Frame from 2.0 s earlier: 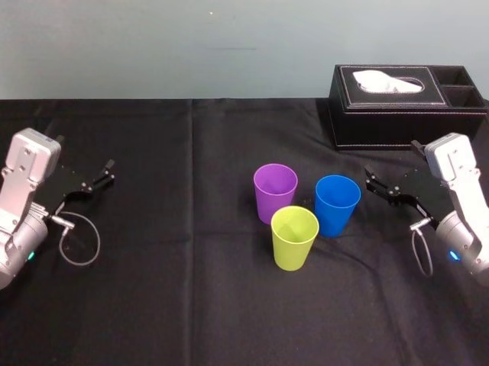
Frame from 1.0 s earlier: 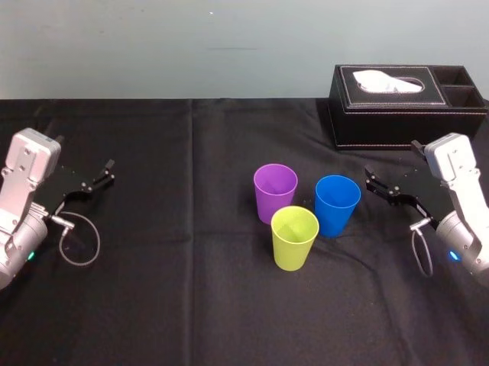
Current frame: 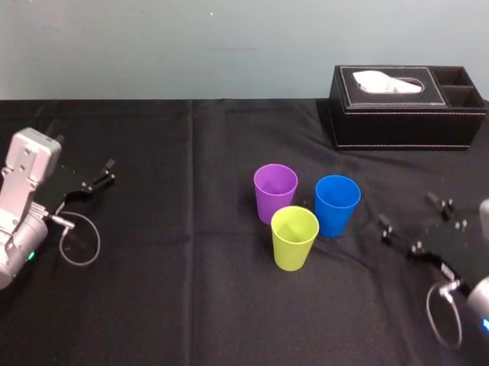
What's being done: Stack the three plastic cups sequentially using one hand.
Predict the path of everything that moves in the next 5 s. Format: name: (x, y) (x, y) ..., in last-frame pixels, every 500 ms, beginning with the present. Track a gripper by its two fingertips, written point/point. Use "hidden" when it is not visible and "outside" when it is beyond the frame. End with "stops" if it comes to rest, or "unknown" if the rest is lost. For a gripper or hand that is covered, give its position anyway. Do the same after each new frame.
blue plastic cup: (335, 204) (335, 204) (335, 204) (335, 204) (335, 204) (336, 204) (337, 199) (340, 176) (325, 145) (293, 138) (282, 153)
robot's right gripper: (380, 215)/(423, 196) (349, 246)/(389, 224) (324, 222)/(363, 202) (315, 211)/(354, 192) (313, 201)/(352, 184) (312, 201)/(350, 184) (316, 199)/(345, 186) (323, 174)/(353, 161) (308, 135)/(338, 120) (272, 134)/(300, 117) (262, 150)/(288, 132)

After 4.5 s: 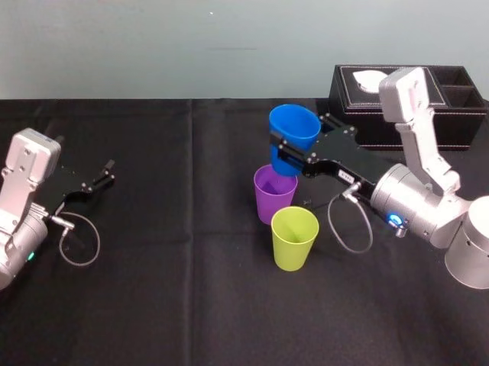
blue plastic cup: (293, 138) (282, 153) (279, 159) (276, 167) (274, 173) (273, 178) (272, 188) stops
robot's right gripper: (272, 134)/(300, 117) (262, 150)/(288, 132) (260, 155)/(286, 138) (259, 166)/(284, 149) (258, 171)/(283, 154) (255, 174)/(287, 152) (259, 165)/(295, 139) (323, 173)/(363, 149) (355, 232)/(393, 208) (322, 272)/(351, 239) (288, 263)/(317, 231)

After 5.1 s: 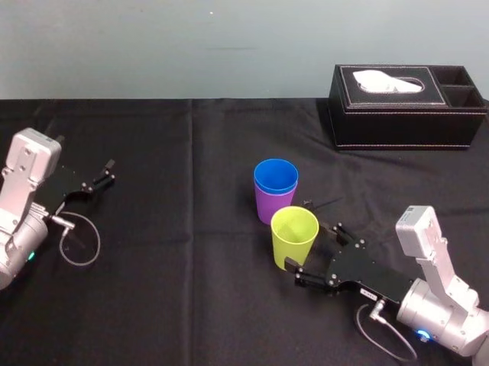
lime green plastic cup: (293, 237) (293, 237) (293, 237) (293, 238) (294, 230) (295, 201) (293, 165) (286, 143) (278, 147) (273, 158) (272, 161)
robot's right gripper: (284, 260)/(313, 228) (274, 252)/(303, 219) (267, 245)/(296, 212) (266, 244)/(295, 212) (269, 239)/(292, 214) (270, 206)/(293, 182) (269, 159)/(294, 138) (262, 140)/(287, 120) (255, 143)/(279, 124) (253, 156)/(277, 137) (252, 160)/(276, 140)

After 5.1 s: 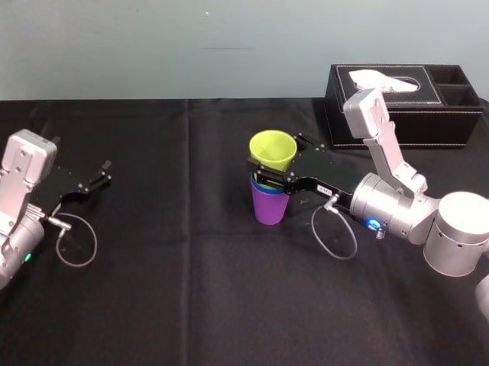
lime green plastic cup: (272, 162) (272, 181) stops
robot's right gripper: (251, 161)/(278, 139) (250, 163)/(281, 137) (294, 135)/(335, 116) (324, 150)/(368, 133) (321, 161)/(364, 144) stops

